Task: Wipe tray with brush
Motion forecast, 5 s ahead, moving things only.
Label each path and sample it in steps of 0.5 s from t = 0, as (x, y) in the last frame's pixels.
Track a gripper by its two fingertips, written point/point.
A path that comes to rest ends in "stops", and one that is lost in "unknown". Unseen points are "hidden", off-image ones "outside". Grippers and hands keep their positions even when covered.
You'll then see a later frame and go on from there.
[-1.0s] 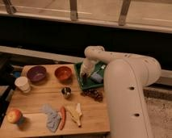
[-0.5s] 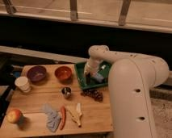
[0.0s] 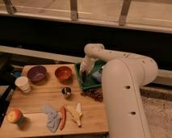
black brush: (84, 77) (83, 79) (88, 78) (87, 77) (84, 77) (86, 80) (86, 79) (85, 79) (86, 78) (88, 73) (86, 73)
robot's right gripper: (84, 74)/(85, 74) (83, 76)/(84, 77) (89, 77)/(90, 77) (87, 74)/(88, 74) (84, 74)/(85, 74) (87, 77)/(88, 77) (89, 73)/(90, 73) (84, 75)/(85, 75) (86, 75)/(87, 75) (89, 69)/(90, 69) (86, 69)/(87, 69)

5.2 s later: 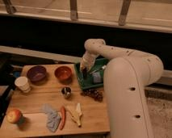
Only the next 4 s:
black brush: (85, 73) (88, 76) (88, 75) (85, 75) (86, 78) (85, 75) (81, 75) (85, 75) (88, 75)
robot's right gripper: (85, 71)/(86, 71) (89, 75)/(90, 75) (90, 73)/(91, 73) (83, 74)/(84, 74) (88, 77)/(89, 77) (86, 74)/(87, 74) (80, 73)/(81, 73) (88, 75)/(89, 75) (86, 73)/(87, 73)

